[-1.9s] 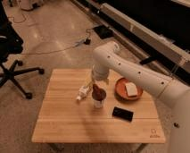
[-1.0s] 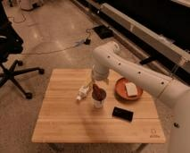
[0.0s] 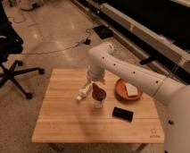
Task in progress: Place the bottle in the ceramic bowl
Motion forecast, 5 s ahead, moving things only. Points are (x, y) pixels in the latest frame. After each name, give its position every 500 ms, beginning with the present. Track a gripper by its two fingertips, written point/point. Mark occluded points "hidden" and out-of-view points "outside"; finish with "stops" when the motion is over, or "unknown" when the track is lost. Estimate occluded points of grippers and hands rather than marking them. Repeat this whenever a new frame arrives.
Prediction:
robot's right gripper: (100, 84)/(81, 89) (99, 83)/(81, 88) (98, 82)/(80, 87) (98, 81)/(80, 85) (97, 80)/(79, 85) (96, 80)/(78, 85) (95, 80)/(77, 85) stops

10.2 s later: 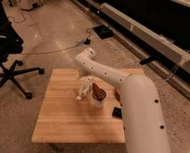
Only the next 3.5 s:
white plastic bottle: (86, 88) (86, 88) (87, 88) (88, 88) (89, 88) (90, 88) (91, 88) (96, 87)
paper cup: (99, 98) (99, 98) (100, 98) (100, 98) (101, 98) (102, 98) (103, 97) (109, 96)
brown chicken drumstick: (98, 92) (98, 92) (98, 92) (99, 92) (100, 92) (101, 92) (102, 91) (108, 90)
robot's right gripper: (92, 76)/(76, 81) (91, 80)/(76, 84) (92, 82)/(76, 87) (88, 85)/(79, 88) (84, 86)/(83, 87) (85, 84)/(84, 85) (88, 81)/(87, 81) (94, 77)/(89, 79)

